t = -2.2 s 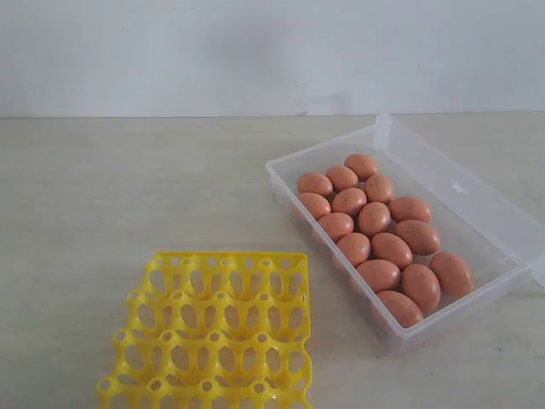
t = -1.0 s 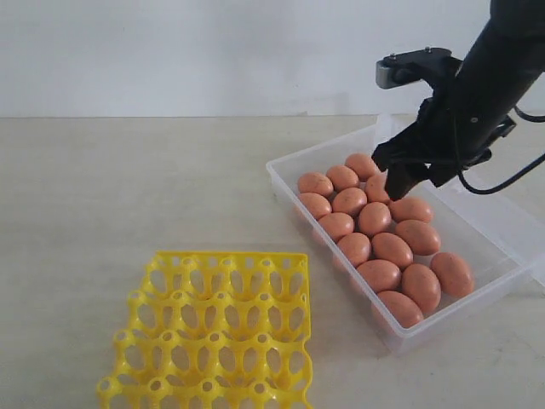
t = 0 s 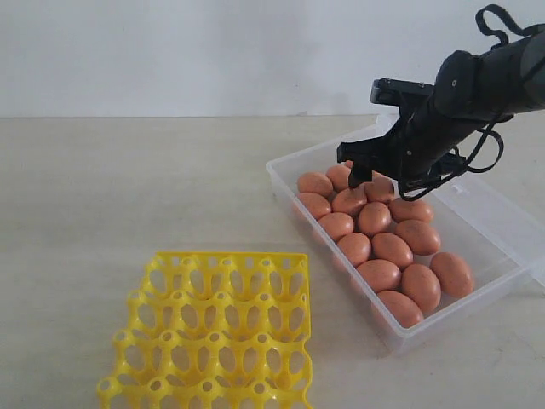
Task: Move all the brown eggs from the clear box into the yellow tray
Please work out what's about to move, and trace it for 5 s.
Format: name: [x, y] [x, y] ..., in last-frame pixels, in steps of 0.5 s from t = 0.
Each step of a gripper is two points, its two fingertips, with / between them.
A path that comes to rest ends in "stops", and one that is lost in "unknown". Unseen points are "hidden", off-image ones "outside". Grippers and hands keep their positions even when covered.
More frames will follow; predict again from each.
brown egg: [379, 188] [378, 189] [377, 195] [367, 118] hidden hidden [87, 86] [65, 112] [113, 193] [147, 247] [152, 253]
robot's right gripper: [354, 182]/[397, 187] [357, 181]/[392, 186] [361, 195]/[388, 199] [363, 122]/[392, 125] [147, 192]/[169, 162] [143, 94]/[177, 74] [82, 117]/[71, 69] outside/[34, 79] [107, 248]/[148, 232] [129, 257]/[166, 243] [132, 268]/[167, 254]

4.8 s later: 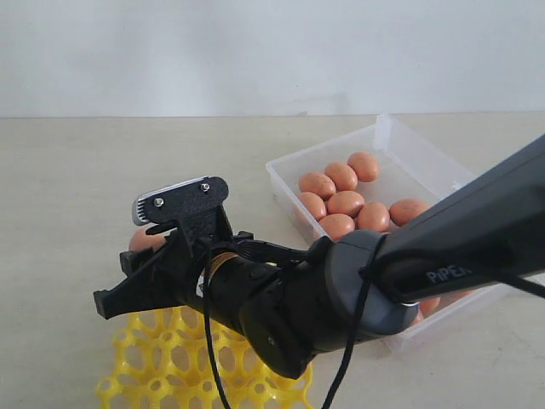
brown egg: [149, 245] [154, 258] [154, 259] [156, 268] [158, 274] stops
brown egg: [410, 213] [410, 213] [410, 213] [410, 213] [410, 213] [410, 213] [410, 213] [410, 212] [408, 211] [406, 153] [404, 70]
robot's right gripper: [126, 261]/[162, 246] [134, 274]/[169, 256] [134, 275]/[168, 255] [134, 282]/[172, 257] [125, 259]/[164, 233] [372, 158]/[400, 146] [411, 209]/[433, 188] [406, 228]/[427, 208] [401, 231]/[418, 212] [396, 189]/[419, 175] outside/[474, 3]

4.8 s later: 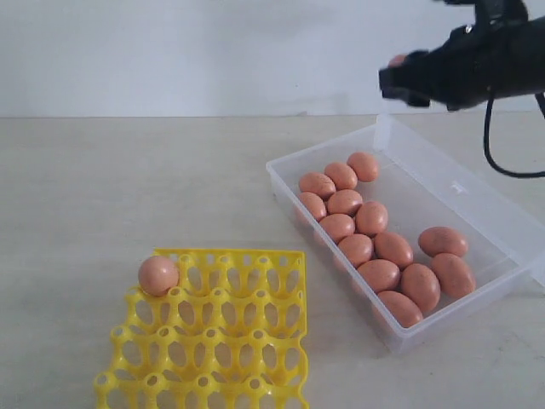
brown egg: [404, 70] hidden hidden hidden [136, 226] [185, 237] [196, 240] [196, 239] [196, 238] hidden hidden
robot's right gripper: [390, 83]/[422, 82] outside outside outside [107, 224]/[139, 199] [179, 266]/[210, 252] [183, 261]/[213, 245] [184, 261]/[213, 243] [184, 252]/[213, 238] [181, 272]/[209, 254] [180, 276]/[207, 257]

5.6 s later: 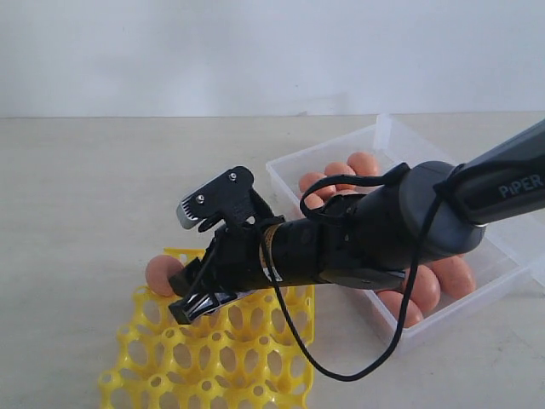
brown egg: hidden hidden hidden [371, 218] [370, 219] [370, 219] [373, 219] [366, 157] hidden hidden [209, 214]
robot's right gripper: [175, 284]/[209, 256] [175, 145]/[217, 119] [397, 202]/[426, 192] [353, 201]/[381, 199] [348, 213]/[389, 212] [348, 222]/[389, 220] [354, 218]/[382, 218] [351, 166]/[380, 165] outside outside [179, 215]/[213, 201]

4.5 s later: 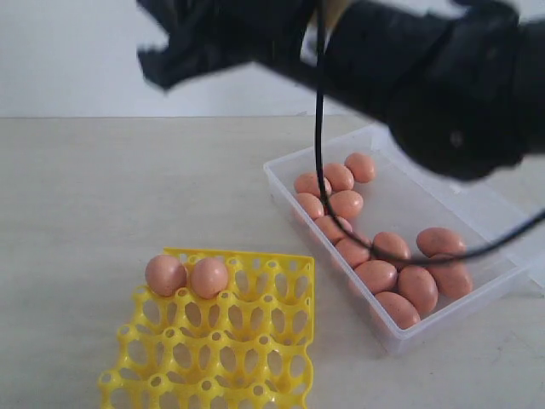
brown egg: hidden [209, 214] [249, 254] [257, 250] [244, 257] [248, 272] [248, 274] stops
robot's right gripper: outside [179, 215]/[213, 201] [221, 258]/[253, 244] [235, 256]/[267, 239] [219, 260]/[250, 243] [218, 272]/[256, 249] [315, 83]/[353, 82] [377, 163]/[397, 159] [357, 152]/[389, 140] [341, 159]/[372, 148] [343, 176]/[366, 169]

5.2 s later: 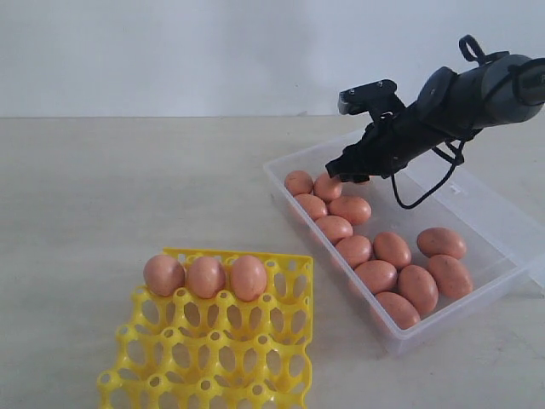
brown egg: [359, 170] [361, 154] hidden [304, 141] [287, 245] [280, 259] [285, 266] [285, 262] [286, 267] [290, 279] [290, 279]
robot's right gripper: [344, 176]/[366, 169] [386, 74]/[417, 71] outside [300, 195]/[327, 178] [270, 259]/[291, 243] [265, 276]/[285, 258] [273, 283]/[293, 265] [269, 266]/[290, 249] [265, 275]/[292, 250] [271, 151]/[298, 143] [382, 135]/[410, 113]

